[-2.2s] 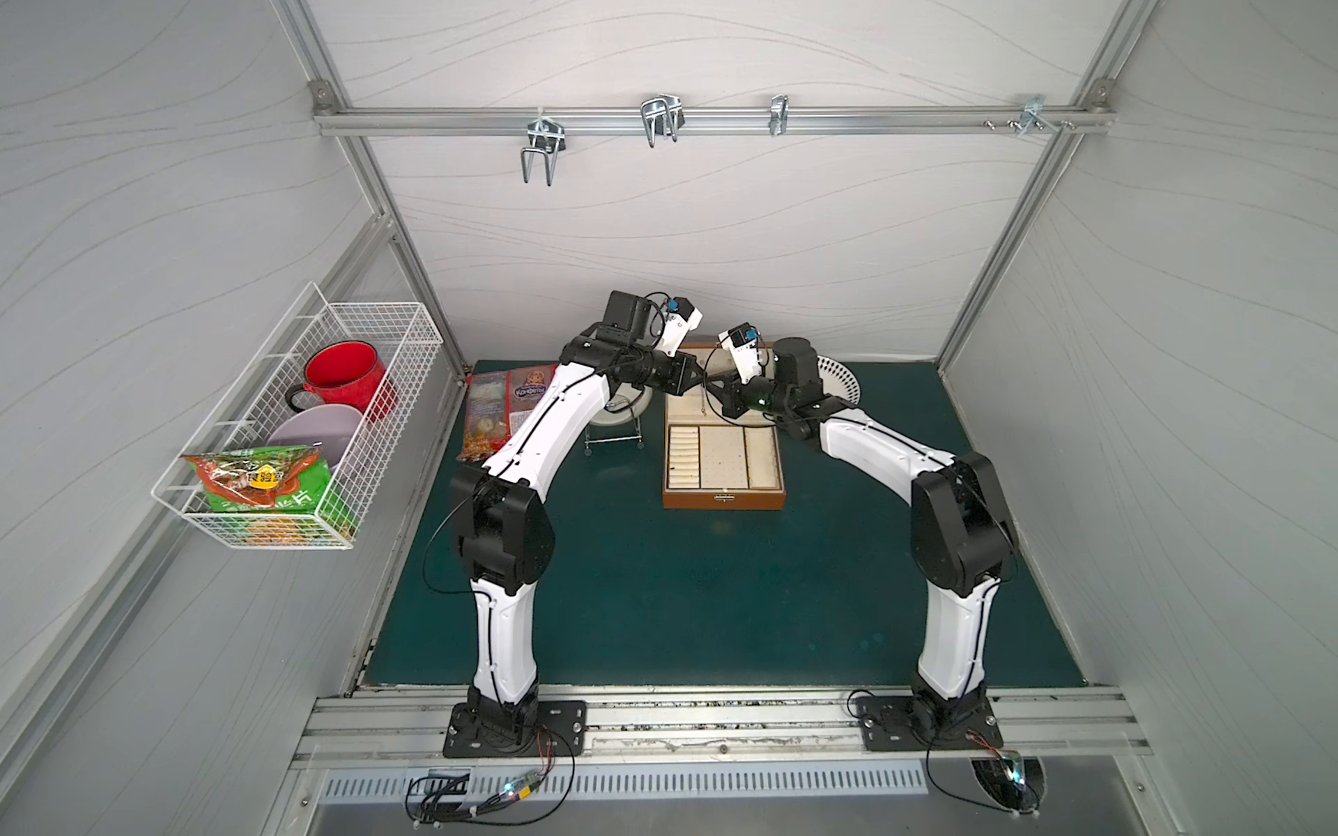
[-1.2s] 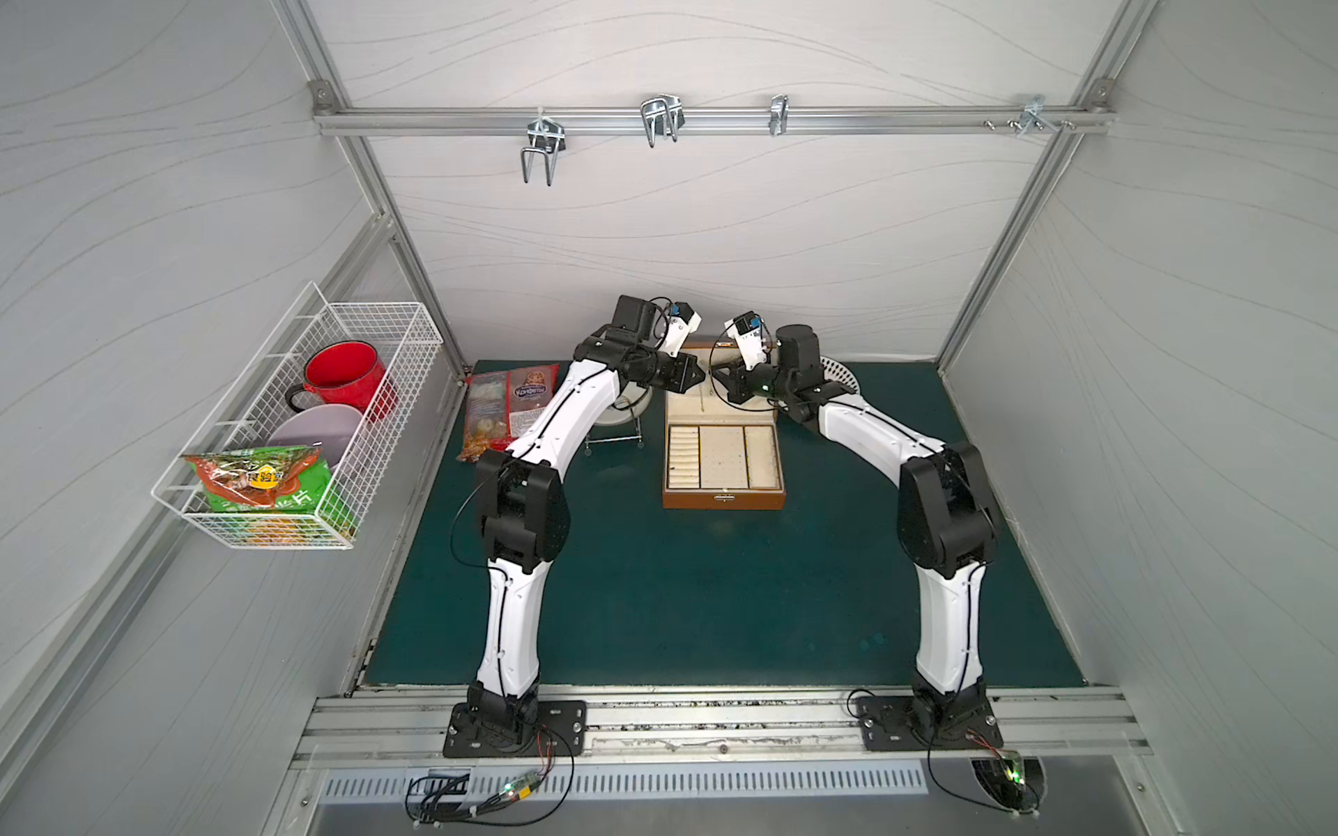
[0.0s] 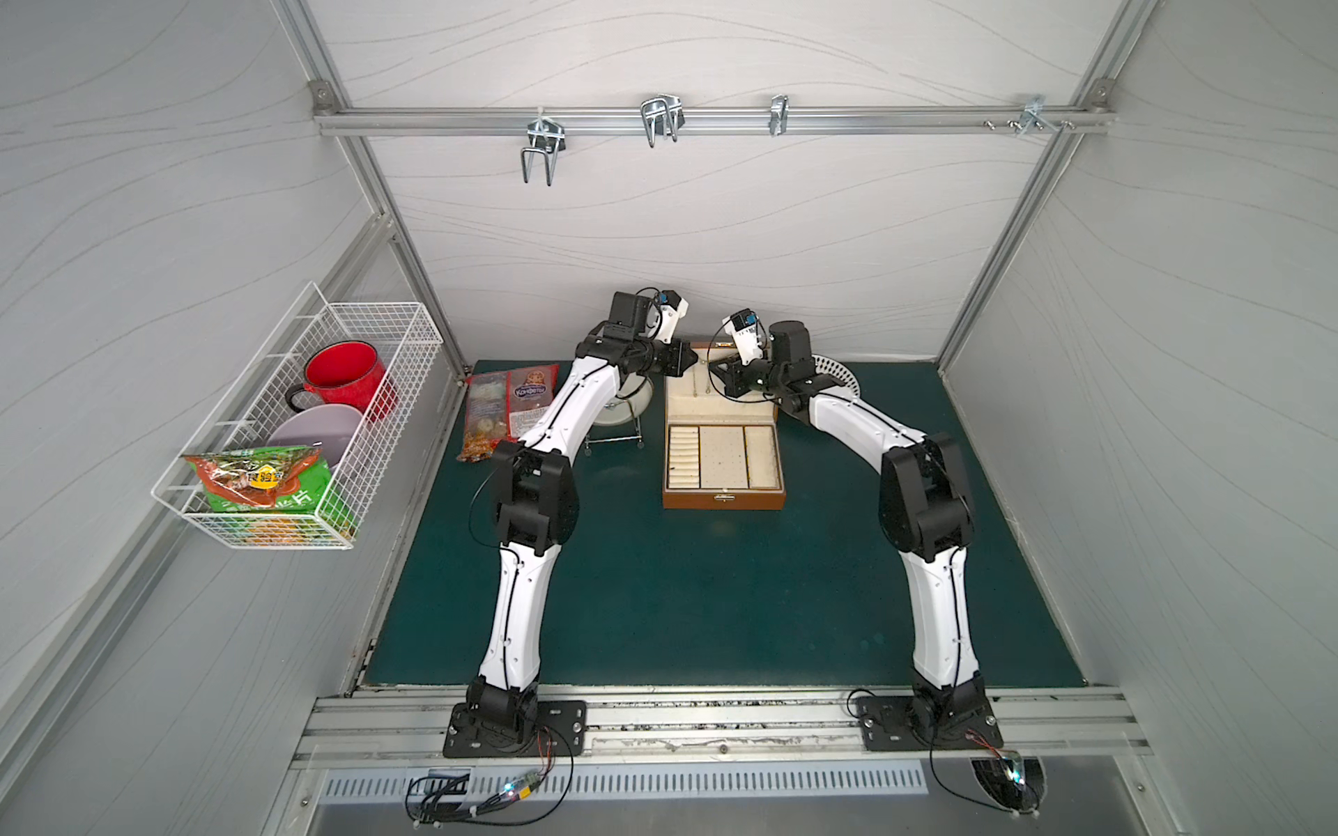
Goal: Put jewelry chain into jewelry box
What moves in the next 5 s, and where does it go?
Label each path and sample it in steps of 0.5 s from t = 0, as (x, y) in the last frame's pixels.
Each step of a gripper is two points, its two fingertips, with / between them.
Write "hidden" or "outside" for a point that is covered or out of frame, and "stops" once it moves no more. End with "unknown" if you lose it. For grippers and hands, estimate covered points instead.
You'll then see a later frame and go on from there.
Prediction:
left gripper: (696, 357)/(698, 359) (696, 359)/(698, 362) (695, 362)/(697, 364) (694, 364)/(696, 366) (694, 364)/(696, 366) (694, 364)/(696, 366) (694, 364)/(696, 366) (694, 368)/(696, 370) (695, 373)/(697, 375) (695, 377)/(697, 380) (688, 383)/(690, 385)
right gripper: (709, 368)/(711, 364) (711, 370)/(713, 366) (708, 375)/(710, 371) (706, 376)/(708, 372) (705, 375)/(707, 371) (706, 377)/(708, 373) (707, 380)/(709, 376) (708, 387)/(710, 383) (711, 393)/(713, 388) (714, 398)/(716, 393) (708, 407)/(710, 403)

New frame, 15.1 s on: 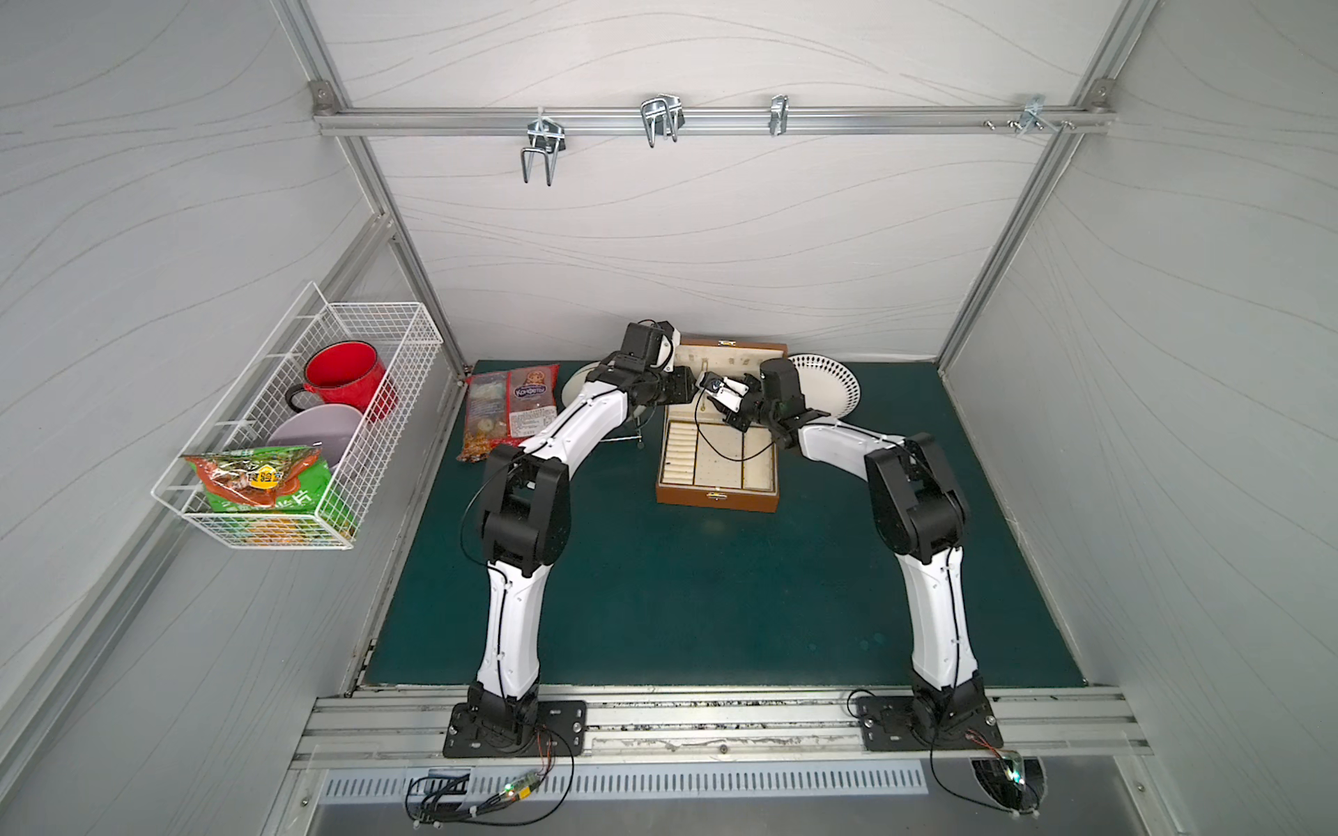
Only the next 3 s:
left gripper: (694, 385)/(696, 387) (700, 380)/(702, 382) (666, 407)/(668, 409) (585, 443)/(589, 446) (562, 452)/(566, 454) (549, 462)/(553, 464) (531, 485)/(535, 485)
right gripper: (709, 408)/(711, 403) (721, 405)/(723, 401) (770, 419)/(772, 415) (832, 452)/(834, 448) (854, 476)/(856, 472) (853, 486)/(855, 482) (853, 487)/(855, 483)

